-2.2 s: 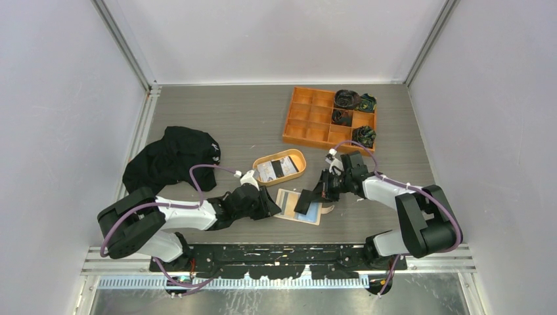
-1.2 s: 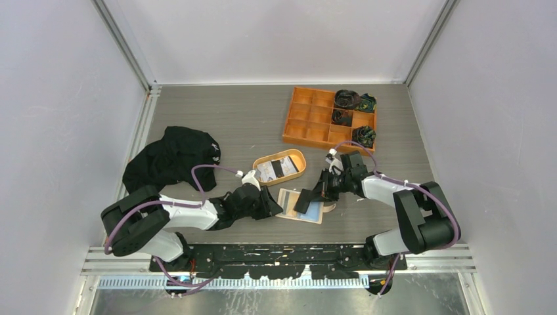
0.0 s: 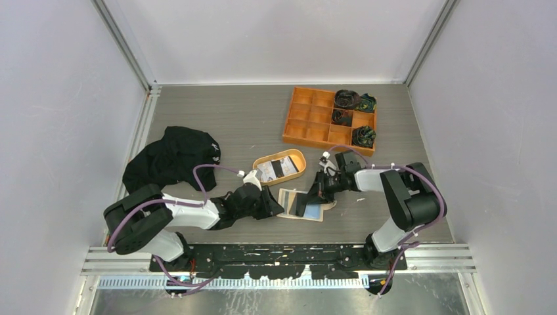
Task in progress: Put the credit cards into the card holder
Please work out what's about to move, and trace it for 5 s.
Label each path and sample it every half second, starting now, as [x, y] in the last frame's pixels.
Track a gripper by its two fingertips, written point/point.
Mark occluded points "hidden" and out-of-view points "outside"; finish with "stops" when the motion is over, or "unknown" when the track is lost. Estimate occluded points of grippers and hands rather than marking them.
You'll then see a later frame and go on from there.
robot's left gripper: [277, 211]/[283, 210] [278, 211]/[284, 210] [278, 210]/[284, 208] [281, 209]/[286, 208] [271, 208]/[278, 207] [303, 217]/[306, 218] [307, 214]/[311, 215] [303, 209]/[308, 210] [298, 206]/[304, 207] [278, 200]/[285, 202] [268, 201]/[276, 201]
robot's right gripper: [302, 203]/[303, 203] [301, 201]/[301, 201] [302, 206]/[303, 207] [299, 206]/[300, 207] [296, 205]/[300, 206] [296, 204]/[300, 206] [296, 204]/[300, 206] [295, 203]/[301, 206] [299, 195]/[308, 198] [313, 193]/[314, 189] [305, 212]/[305, 212]

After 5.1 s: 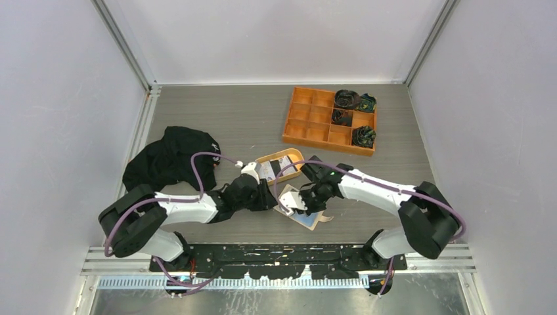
beige card holder with blue sleeves: [301, 207] [302, 207] [304, 206] [305, 205] [306, 205] [307, 206] [309, 204] [305, 202] [290, 203] [291, 205] [295, 205]
robot's left gripper: [270, 202]/[277, 201] [277, 201]/[283, 200] [279, 203]/[284, 202] [279, 204]/[284, 203] [280, 205]/[284, 204] [281, 207]/[285, 206] [287, 207]/[291, 206] [286, 204]/[287, 204] [276, 202]/[277, 202] [291, 207]/[293, 208] [296, 216]/[307, 222]
robot's right gripper: [304, 212]/[304, 212] [301, 205]/[301, 205] [304, 206]/[303, 204] [304, 204]/[304, 203] [305, 204]/[304, 200] [307, 201]/[307, 201] [306, 202]/[307, 201] [306, 200]/[307, 196] [311, 186]/[313, 182] [308, 194]/[311, 192] [309, 195]/[312, 194]

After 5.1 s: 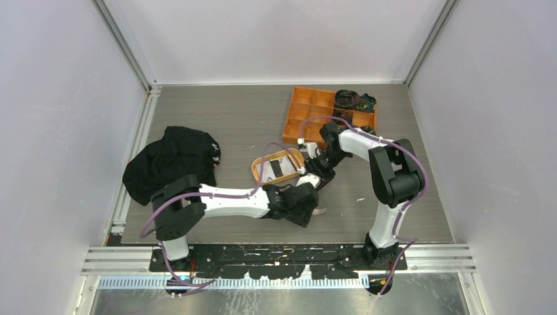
beige card holder with blue sleeves: [296, 205] [303, 204] [306, 204] [308, 205] [312, 206] [323, 209] [326, 209] [324, 207] stops
robot's left gripper: [297, 215]/[308, 220] [307, 213]/[315, 215] [287, 215]/[299, 218] [291, 207]/[299, 208] [302, 211]/[305, 211] [312, 214]/[314, 214] [314, 214]/[317, 214] [314, 215]/[318, 215] [315, 217]/[320, 218] [310, 208]/[313, 209] [315, 208]/[316, 209]
robot's right gripper: [311, 192]/[314, 191] [310, 186]/[311, 185] [311, 200]/[313, 198] [315, 202]/[316, 200] [321, 190]/[326, 178] [341, 209]/[350, 198] [344, 213]/[350, 207] [347, 205]/[348, 204] [331, 192]/[331, 188] [332, 183]/[337, 172] [332, 186]/[336, 182]

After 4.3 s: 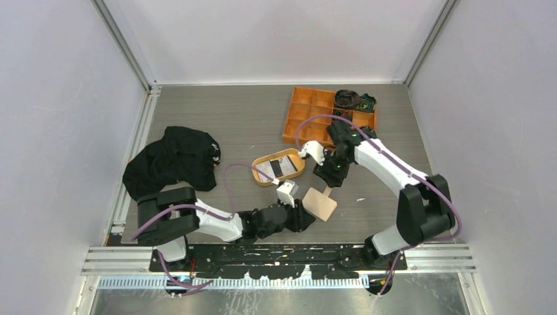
robot's left gripper: [309, 214]/[314, 216] [316, 207]/[317, 208] [315, 209]/[316, 209] [315, 209]/[316, 209] [315, 209]/[316, 209] [316, 209]/[317, 209] stops
robot's right gripper: [330, 186]/[333, 176] [331, 185]/[336, 179] [331, 186]/[334, 183] [328, 188]/[330, 186] [330, 185]/[330, 185] [330, 186]/[330, 186] [327, 199]/[327, 199] stops

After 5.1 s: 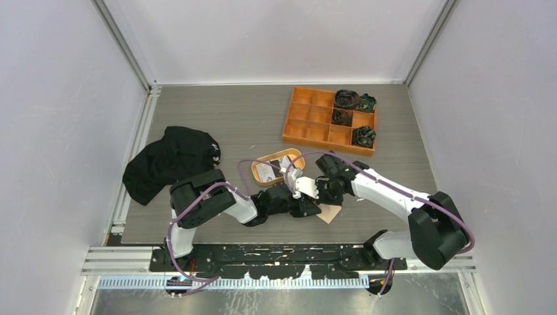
robot's left gripper: [320, 211]/[321, 211] [320, 211]/[320, 211] [319, 212]/[319, 212] [308, 212]/[308, 212] [304, 212]/[305, 212] [300, 214]/[300, 214] [291, 214]/[292, 214] [288, 215]/[288, 215] [269, 205]/[269, 205] [262, 203]/[262, 203] [263, 203]/[263, 203]

